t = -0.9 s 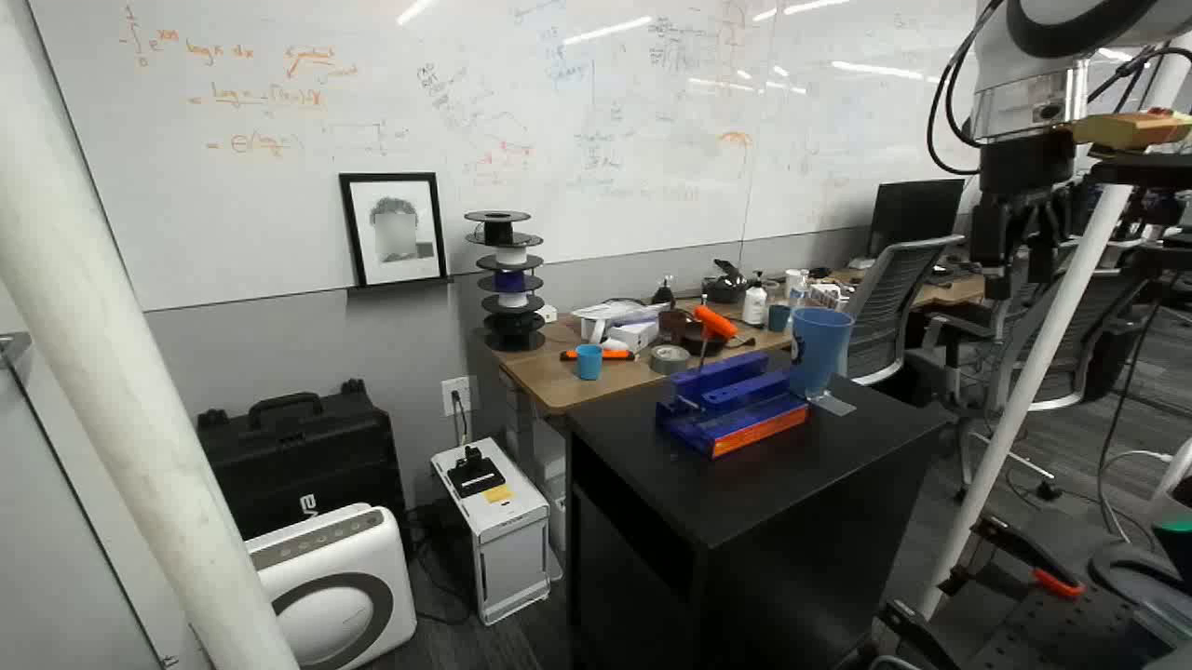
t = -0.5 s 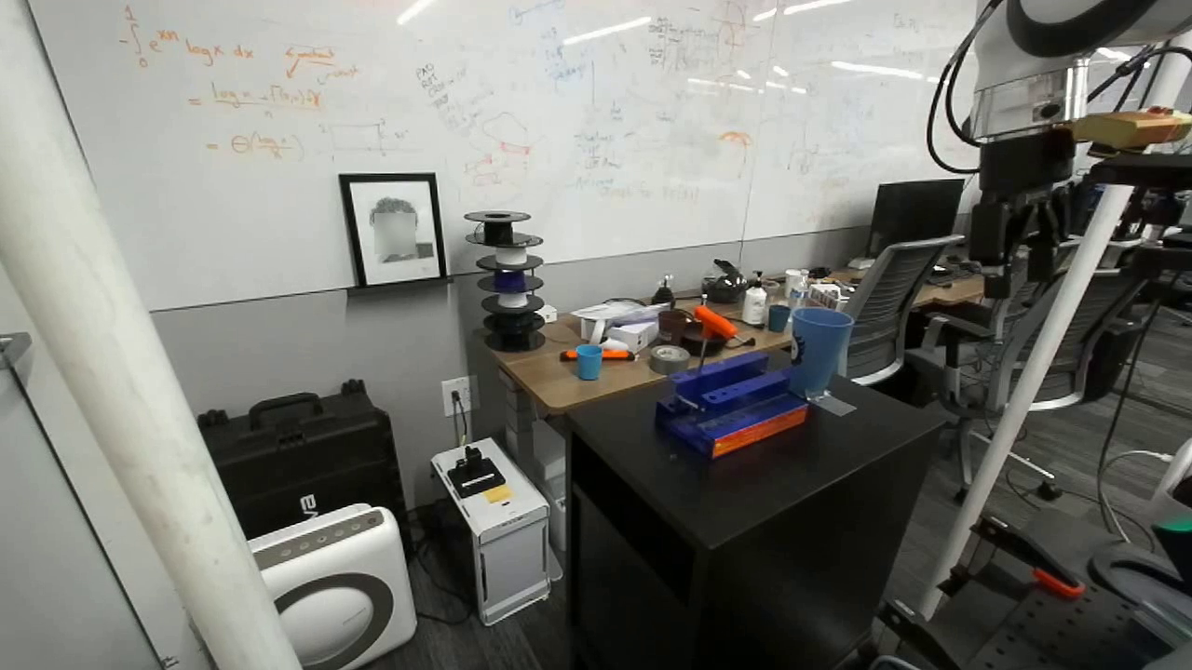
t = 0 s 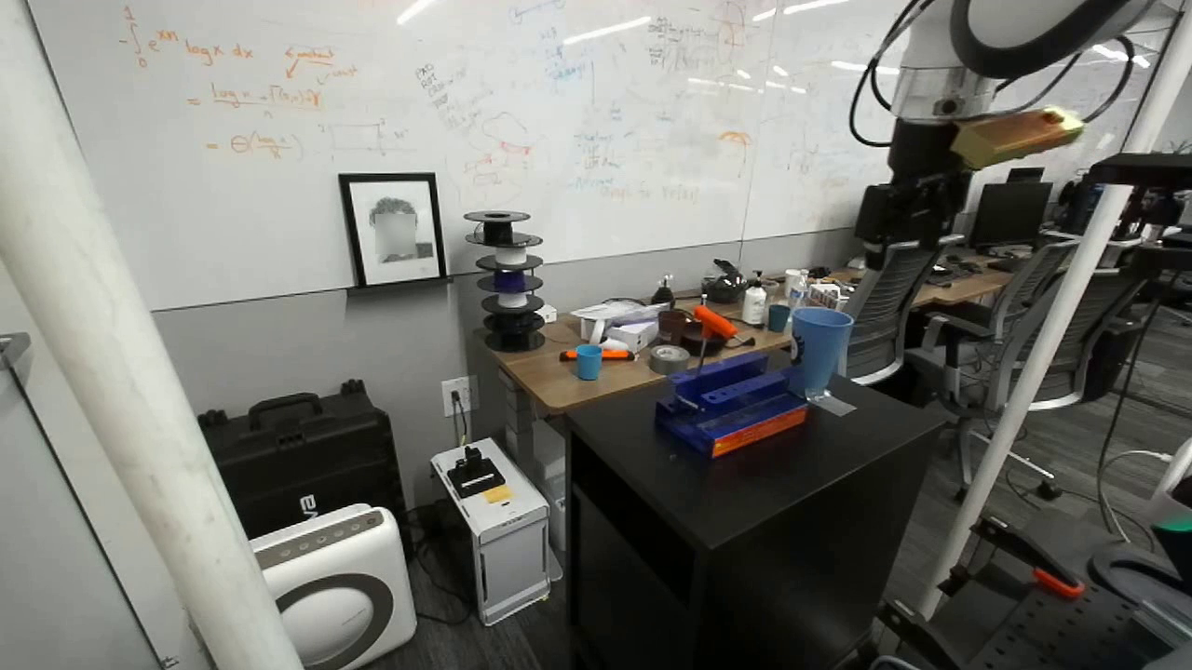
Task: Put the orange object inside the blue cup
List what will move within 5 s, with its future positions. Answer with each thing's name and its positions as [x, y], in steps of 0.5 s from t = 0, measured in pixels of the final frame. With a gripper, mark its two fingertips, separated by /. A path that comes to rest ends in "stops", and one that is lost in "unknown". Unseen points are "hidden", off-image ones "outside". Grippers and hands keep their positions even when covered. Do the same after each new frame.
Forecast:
orange T-handle hex key: [712, 333] [712, 333] [712, 333] [712, 333] [712, 333] [712, 333] [717, 299] [722, 263] [786, 210] [835, 238] [840, 268]
gripper: [926, 251]/[876, 269] [794, 238]/[740, 253] [751, 278]/[701, 290] [719, 309]/[670, 322] [703, 338]/[675, 347] [704, 342]/[697, 344] [700, 317]/[693, 319] [706, 272]/[699, 274] [772, 221]/[765, 223] [828, 247]/[821, 249] [827, 300]/[820, 302]

